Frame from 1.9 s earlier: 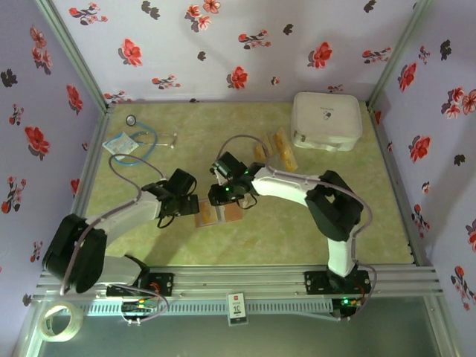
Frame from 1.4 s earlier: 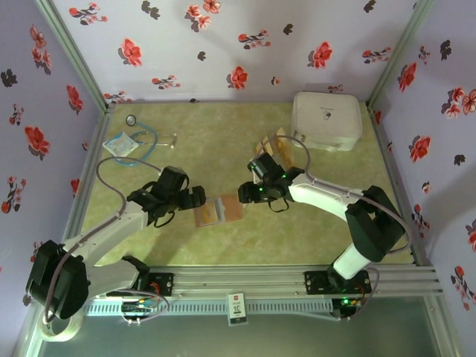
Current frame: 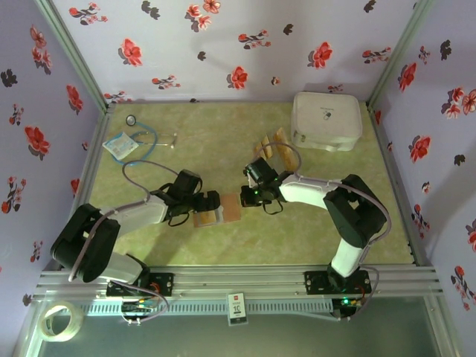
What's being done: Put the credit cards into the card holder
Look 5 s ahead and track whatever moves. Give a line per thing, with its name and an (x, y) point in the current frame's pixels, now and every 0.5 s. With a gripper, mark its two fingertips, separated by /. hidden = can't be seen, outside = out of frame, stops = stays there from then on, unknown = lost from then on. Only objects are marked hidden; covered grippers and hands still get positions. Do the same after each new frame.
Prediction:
brown leather card holder: (217, 210) (220, 209) (224, 208) stops
robot's left gripper: (193, 205)/(216, 201) (201, 198)/(223, 193) (220, 194)/(242, 188) (223, 198)/(244, 193) (218, 192)/(240, 186) (186, 179)/(209, 169) (175, 186)/(198, 176) (189, 194)/(214, 190) (195, 198)/(220, 196) stops
robot's right gripper: (244, 201)/(244, 201) (242, 201)/(242, 201) (243, 204)/(251, 204) (252, 203)/(258, 203) (249, 204)/(254, 204) (218, 205)/(219, 205) (224, 211)/(224, 211) (228, 212)/(228, 212) (227, 213)/(227, 213) (228, 212)/(228, 212) (239, 196)/(250, 194)

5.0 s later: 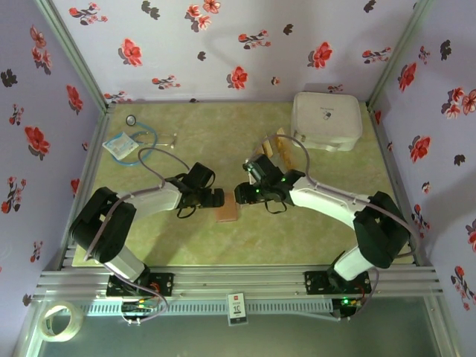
robot's right gripper: (239, 196)/(249, 195) (241, 197)/(248, 196) (241, 199)/(247, 198) (242, 200)/(244, 200) (242, 200)/(244, 199) (242, 200)/(242, 200) (231, 200)/(231, 200) (228, 202)/(228, 202) stops

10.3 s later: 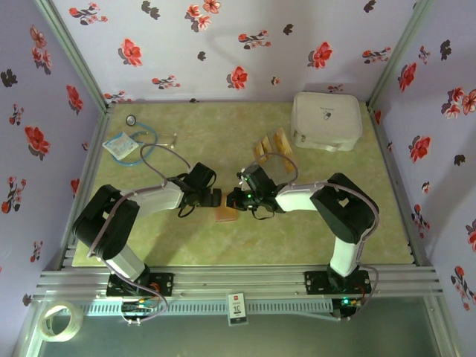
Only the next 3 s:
robot's left gripper: (190, 198)/(215, 198) (187, 195)/(212, 195) (170, 164)/(196, 160) (142, 173)/(170, 170) (128, 178)/(156, 175) (127, 169)/(153, 166) (128, 168)/(154, 165)
robot's right gripper: (228, 204)/(228, 204) (220, 198)/(231, 201) (218, 176)/(239, 178) (289, 168)/(317, 171) (345, 181)/(370, 194) (323, 172)/(348, 178) (323, 162)/(347, 168)

